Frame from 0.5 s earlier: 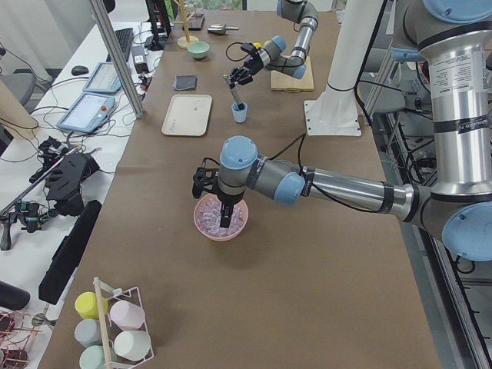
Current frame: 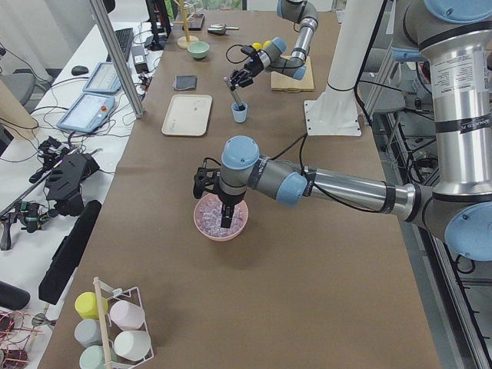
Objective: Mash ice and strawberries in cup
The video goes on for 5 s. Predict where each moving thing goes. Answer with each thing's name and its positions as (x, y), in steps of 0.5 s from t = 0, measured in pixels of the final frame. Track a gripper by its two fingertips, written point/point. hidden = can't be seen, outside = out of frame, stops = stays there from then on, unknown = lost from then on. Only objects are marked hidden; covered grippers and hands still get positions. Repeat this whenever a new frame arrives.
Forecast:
metal muddler with black tip: (234, 97) (234, 97) (234, 96) (232, 94) (228, 85) (223, 77) (218, 65) (213, 51) (217, 49) (225, 55) (230, 58)
robot's left gripper: (224, 224)/(228, 199) (225, 224)/(229, 199) (225, 224)/(229, 199) (225, 224)/(229, 199) (225, 224)/(229, 199) (225, 223)/(228, 198) (229, 223)/(232, 198) (237, 223)/(240, 198) stops
robot's right gripper: (228, 89)/(225, 87) (228, 83)/(224, 81) (226, 84)/(223, 82) (227, 89)/(224, 87) (227, 89)/(224, 87) (219, 78)/(215, 76) (205, 60)/(203, 58) (201, 45)/(200, 44) (209, 55)/(209, 53) (220, 61)/(220, 59) (225, 60)/(225, 58)

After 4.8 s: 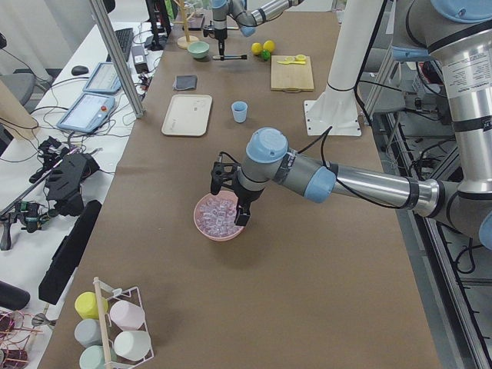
robot's left gripper: (237, 222)/(239, 196) (236, 221)/(238, 195) (235, 222)/(238, 196) (233, 240)/(237, 214) (218, 267)/(225, 238) (218, 272)/(225, 243) (226, 285)/(234, 256) (228, 287)/(235, 258) (227, 287)/(235, 258) (226, 286)/(233, 257) (224, 281)/(231, 252)
robot's right gripper: (223, 60)/(223, 59) (226, 60)/(226, 58) (225, 58)/(226, 53) (221, 39)/(222, 33) (227, 21)/(227, 16) (233, 8)/(233, 3) outside outside outside stops

